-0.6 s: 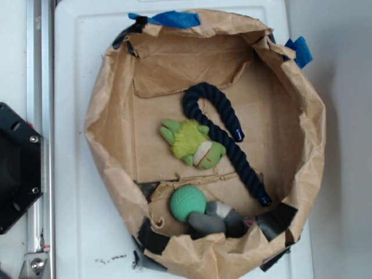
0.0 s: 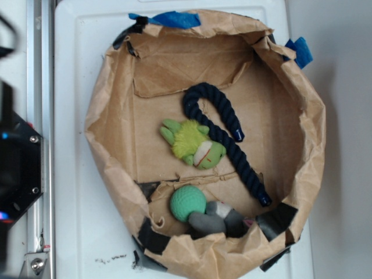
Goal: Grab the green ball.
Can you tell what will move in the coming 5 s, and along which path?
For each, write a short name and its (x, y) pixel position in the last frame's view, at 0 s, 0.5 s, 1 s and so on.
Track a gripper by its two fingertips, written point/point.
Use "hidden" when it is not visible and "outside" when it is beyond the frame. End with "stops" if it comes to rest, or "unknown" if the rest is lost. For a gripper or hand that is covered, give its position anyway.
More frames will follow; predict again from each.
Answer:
green ball: (188, 203) (188, 203) (188, 203) (188, 203) (188, 203) (191, 202) hidden hidden hidden hidden (207, 177)
green plush toy: (193, 144) (193, 144) (193, 144) (193, 144) hidden hidden hidden hidden hidden hidden (195, 135)
robot's right gripper: (34, 118)/(28, 213) (159, 120)/(137, 196) (178, 105)/(165, 165) (195, 105)/(188, 163) (185, 144)/(174, 197) (190, 164)/(181, 216) (196, 180)/(187, 230) (193, 196)/(187, 224) (193, 201)/(189, 220) (191, 196)/(188, 212) (201, 159)/(200, 176)

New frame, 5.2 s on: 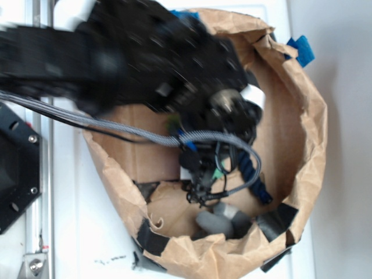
green plush toy: (195, 135) hidden hidden hidden hidden hidden hidden hidden hidden (218, 135) (218, 135)
dark blue rope: (228, 137) (227, 138) (226, 138) (226, 138) (226, 138) (227, 138) (231, 137) (235, 135) stops
gray plush mouse: (223, 222) (223, 222) (223, 222) (224, 222) (226, 223) (227, 224) (230, 223) (232, 222) (234, 221) stops
robot's right gripper: (198, 161)/(197, 177) (195, 170)/(193, 187) (196, 160)/(190, 202) (196, 159)/(189, 209) (198, 160)/(191, 211) (204, 164)/(199, 215) (205, 164)/(201, 214) (221, 161)/(222, 212) (223, 169)/(224, 206) (223, 176)/(223, 203) (222, 175)/(222, 200)

